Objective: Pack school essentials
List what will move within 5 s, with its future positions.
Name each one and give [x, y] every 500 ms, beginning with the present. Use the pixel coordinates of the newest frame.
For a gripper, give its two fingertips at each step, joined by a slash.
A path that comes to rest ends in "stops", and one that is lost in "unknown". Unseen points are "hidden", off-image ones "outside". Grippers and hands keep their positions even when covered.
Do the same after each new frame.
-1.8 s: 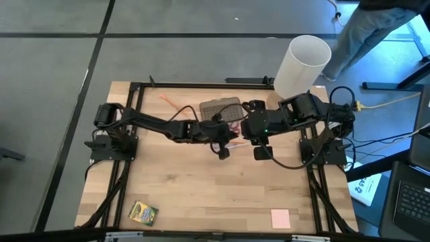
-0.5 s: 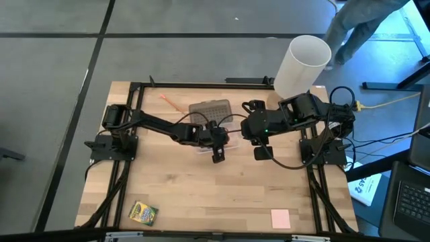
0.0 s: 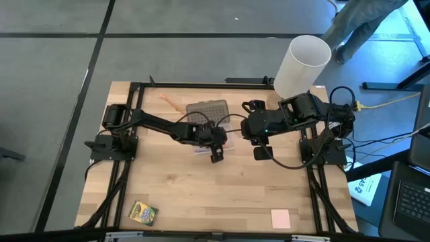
robot's left gripper: [224, 143]/[224, 143] [223, 142]/[223, 143] [223, 142]/[223, 143] [223, 142]/[223, 143] [222, 141]/[223, 144] [204, 146]/[205, 150] [171, 155]/[172, 159] [157, 181]/[157, 185] [155, 204]/[155, 208] [150, 209]/[150, 213] [149, 210]/[149, 214]
robot's right gripper: [244, 139]/[243, 131] [244, 139]/[243, 131] [244, 139]/[243, 131] [244, 139]/[243, 131] [244, 139]/[243, 131] [245, 142]/[244, 134] [246, 148]/[245, 140] [248, 162]/[246, 153] [248, 164]/[245, 156] [246, 164]/[243, 156] [244, 165]/[241, 157]

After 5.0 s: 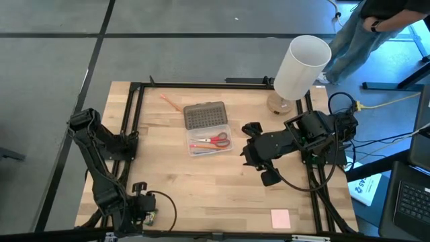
robot's left gripper: [149, 210]/[149, 214] [147, 210]/[146, 218] [148, 206]/[146, 223] [147, 204]/[145, 224] [148, 204]/[145, 224] [149, 203]/[149, 222] [150, 205]/[151, 219] [157, 201]/[158, 213] [174, 190]/[176, 203] [195, 154]/[196, 166] [207, 132]/[210, 144]
robot's right gripper: [244, 165]/[241, 157] [244, 165]/[241, 157] [244, 165]/[241, 157] [243, 165]/[241, 157] [243, 165]/[240, 157] [243, 165]/[240, 157] [242, 165]/[239, 157] [242, 165]/[239, 157] [242, 165]/[238, 157] [248, 155]/[246, 146] [245, 142]/[244, 134]

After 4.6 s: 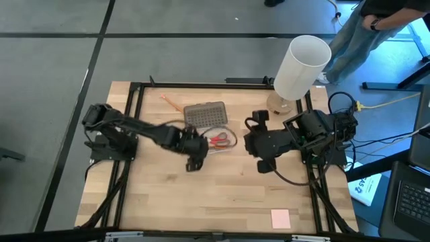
robot's left gripper: [199, 145]/[200, 157] [207, 132]/[210, 143] [206, 135]/[209, 145] [206, 135]/[209, 146] [206, 136]/[209, 147] [205, 135]/[209, 149] [204, 131]/[209, 146] [178, 106]/[185, 119] [171, 95]/[176, 109] [165, 94]/[169, 104] [160, 94]/[164, 103]
robot's right gripper: [246, 147]/[245, 138] [245, 142]/[244, 134] [245, 142]/[244, 134] [240, 143]/[240, 135] [238, 144]/[237, 135] [237, 144]/[236, 135] [236, 144]/[236, 135] [236, 144]/[236, 135] [235, 144]/[235, 135] [233, 136]/[234, 128] [232, 132]/[232, 124]

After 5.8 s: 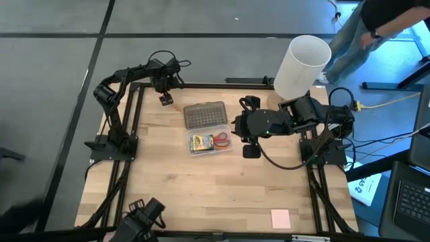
orange mechanical pencil: [175, 106] [175, 106] [175, 106] hidden hidden hidden hidden [166, 105] hidden hidden hidden
robot's left gripper: [161, 92]/[165, 100] [160, 94]/[163, 103] [163, 94]/[165, 103] [163, 98]/[165, 107] [158, 104]/[161, 111] [157, 106]/[160, 112] [157, 109]/[158, 112] [157, 112]/[157, 112] [156, 111]/[156, 111] [152, 107]/[152, 107] [157, 108]/[157, 108]

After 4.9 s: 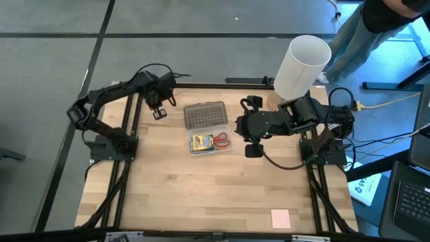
robot's left gripper: [154, 106]/[154, 106] [171, 118]/[171, 118] [197, 127]/[197, 127] [199, 132]/[199, 132] [196, 134]/[196, 134] [196, 133]/[196, 135] [196, 132]/[196, 135] [212, 131]/[213, 134] [224, 134]/[224, 137] stops
robot's right gripper: [235, 131]/[235, 123] [242, 131]/[243, 123] [242, 131]/[243, 123] [242, 131]/[243, 123] [242, 131]/[243, 123] [242, 131]/[243, 123] [243, 133]/[243, 125] [243, 133]/[243, 125] [243, 133]/[243, 125] [243, 133]/[243, 125] [245, 137]/[245, 129]

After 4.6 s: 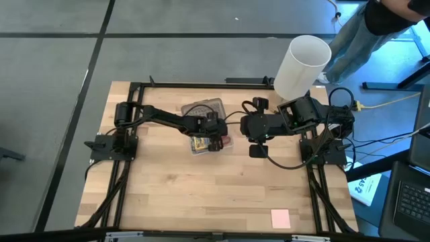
robot's left gripper: [222, 131]/[222, 134] [220, 134]/[220, 137] [210, 149]/[210, 152] [202, 164]/[202, 167] [202, 166]/[202, 170] [203, 168]/[203, 171] [203, 169]/[203, 173] [203, 169]/[203, 173] [194, 175]/[193, 179] stops
robot's right gripper: [243, 133]/[243, 125] [247, 144]/[247, 135] [261, 179]/[260, 171] [279, 196]/[278, 188] [275, 206]/[275, 199] [268, 211]/[268, 203] [268, 211]/[267, 203] [272, 217]/[272, 205] [276, 213]/[276, 200] [281, 215]/[280, 202] [279, 217]/[279, 204]

